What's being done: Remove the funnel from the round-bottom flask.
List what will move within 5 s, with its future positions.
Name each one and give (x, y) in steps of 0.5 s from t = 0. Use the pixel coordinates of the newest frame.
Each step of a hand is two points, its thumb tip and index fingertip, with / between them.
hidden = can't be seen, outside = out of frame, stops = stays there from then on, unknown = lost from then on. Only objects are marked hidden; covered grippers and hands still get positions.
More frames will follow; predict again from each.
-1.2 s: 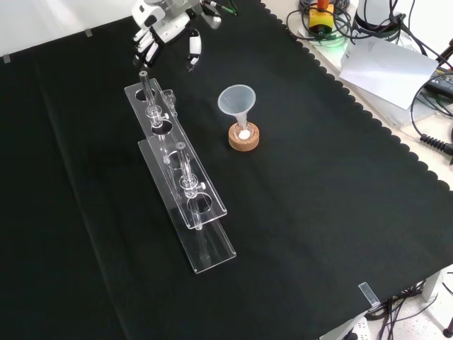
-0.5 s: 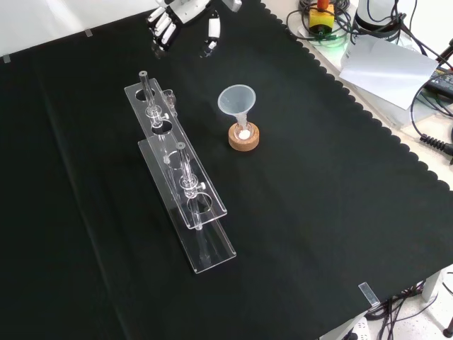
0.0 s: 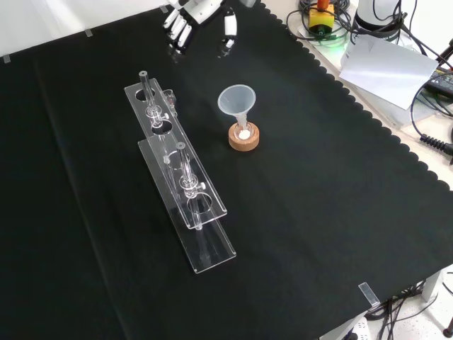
translucent plastic funnel: (237, 104) (237, 104) (237, 104) (237, 104) (237, 104) (237, 104) (237, 104) (237, 103) (237, 102) (237, 98) (237, 87)
white five-fingered robot hand: (222, 56)/(177, 61) (242, 55)/(194, 66) (254, 67)/(203, 82) (260, 80)/(207, 97) (264, 88)/(209, 107) (267, 94)/(212, 115) (267, 98)/(212, 118) (264, 99)/(214, 118) (261, 99)/(215, 118) (258, 98)/(215, 114) (257, 91)/(216, 104)

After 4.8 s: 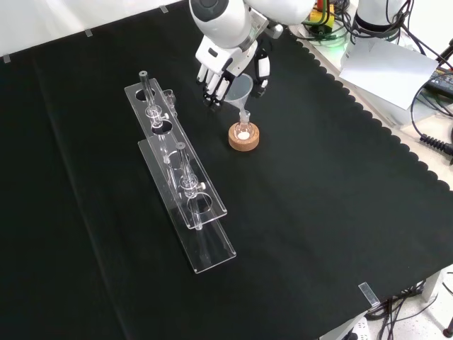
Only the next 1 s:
translucent plastic funnel: (237, 92) (238, 79) (239, 70)
white five-fingered robot hand: (258, 95)/(214, 110) (257, 85)/(217, 96) (257, 77)/(217, 88)

